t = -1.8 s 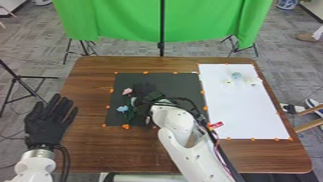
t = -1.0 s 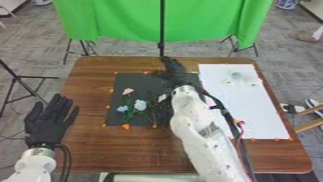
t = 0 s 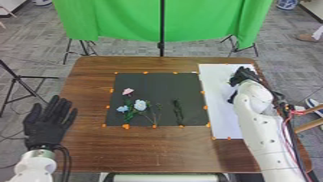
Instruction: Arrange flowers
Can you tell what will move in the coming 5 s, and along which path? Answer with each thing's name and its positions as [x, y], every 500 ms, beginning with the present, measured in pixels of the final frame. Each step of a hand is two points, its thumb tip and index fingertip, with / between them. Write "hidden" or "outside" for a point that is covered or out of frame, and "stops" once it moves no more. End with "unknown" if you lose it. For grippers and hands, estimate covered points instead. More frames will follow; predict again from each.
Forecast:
small white flower head: [228, 82] [227, 83] [226, 83] [196, 84] [164, 87] [159, 95] [155, 101] stops
left robot hand: [76, 109]/[70, 102] [78, 109]/[73, 102] [80, 110]/[75, 103] [80, 110]/[76, 104] [81, 111]/[77, 105] [83, 112]/[79, 105] [84, 113]/[81, 106] stops
right robot hand: [231, 84]/[231, 79] [224, 91]/[226, 83] [221, 93]/[223, 84] [193, 91]/[194, 81] [163, 92]/[163, 81] [158, 99]/[157, 88] [163, 102]/[161, 92] [211, 90]/[209, 81] [248, 83]/[247, 76] [238, 93]/[238, 86] [203, 91]/[200, 84]

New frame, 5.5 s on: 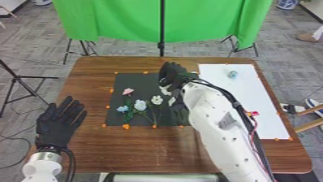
large white flower head: [167, 88] [170, 92] [174, 96] [176, 98] stops
round teal flower head: [233, 75] [233, 75] [233, 75] [233, 75] [233, 75] [231, 77] hidden [204, 87] [198, 97] [193, 105] [192, 104]
left robot hand: [85, 111]/[83, 105] [85, 112]/[83, 106] [85, 114]/[82, 107] [85, 115]/[82, 107] [86, 114]/[82, 108] [86, 114]/[82, 107] [86, 114]/[82, 107] [86, 114]/[82, 107] [86, 109]/[82, 102] [85, 105]/[81, 99] [84, 103]/[80, 96]
right robot hand: [168, 90]/[161, 82] [170, 93]/[166, 85] [173, 95]/[172, 87] [180, 86]/[184, 75] [209, 77]/[213, 69] [228, 83]/[230, 77] [218, 83]/[219, 78] [200, 92]/[201, 83] [195, 101]/[195, 93] [190, 109]/[189, 100] [195, 100]/[197, 89]

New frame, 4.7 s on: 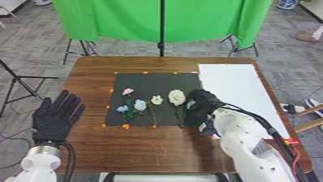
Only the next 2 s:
left robot hand: [84, 105]/[80, 99] [84, 102]/[81, 95] [75, 85]/[72, 78] [62, 75]/[59, 68] [57, 72]/[55, 65]
right robot hand: [189, 110]/[188, 99] [198, 93]/[202, 82] [230, 67]/[234, 49] [231, 64]/[242, 46] [230, 67]/[241, 50]

